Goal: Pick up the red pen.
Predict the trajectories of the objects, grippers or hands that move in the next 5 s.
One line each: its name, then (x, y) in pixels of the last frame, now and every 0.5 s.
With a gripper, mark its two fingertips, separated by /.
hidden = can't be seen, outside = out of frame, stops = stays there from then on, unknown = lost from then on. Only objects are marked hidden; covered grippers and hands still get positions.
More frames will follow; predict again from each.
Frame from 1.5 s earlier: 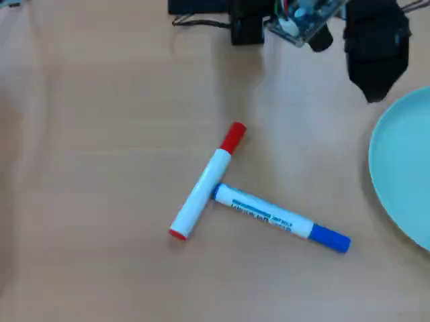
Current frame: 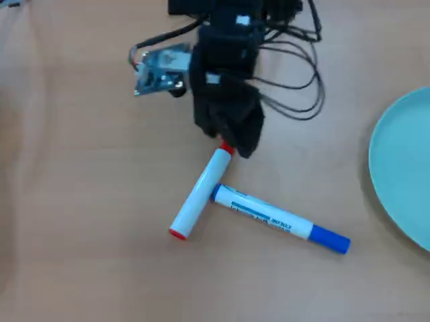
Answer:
white marker with red cap: (207, 181) (207, 181) (207, 181) (204, 179) (198, 176) (194, 172) (200, 159) (199, 145) (214, 130) (246, 112) (266, 97)
black robot gripper: (212, 136)/(246, 157) (208, 144)/(239, 163) (203, 152)/(231, 169) (199, 157)/(223, 173) (194, 161)/(213, 176) (191, 164)/(205, 178) (200, 151)/(215, 166) (212, 132)/(225, 147) (231, 122)/(242, 137) (266, 113)/(275, 127) (286, 104)/(296, 116)

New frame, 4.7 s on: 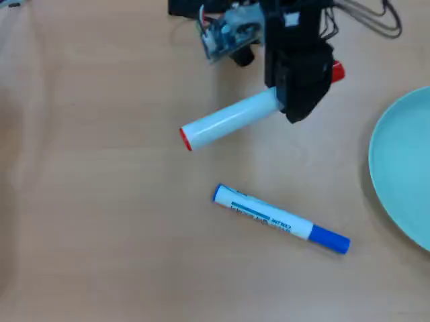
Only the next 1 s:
white marker with red cap: (263, 105) (267, 92) (269, 85)
black robot gripper: (284, 110)/(293, 123) (288, 100)/(298, 112) (290, 94)/(301, 105)

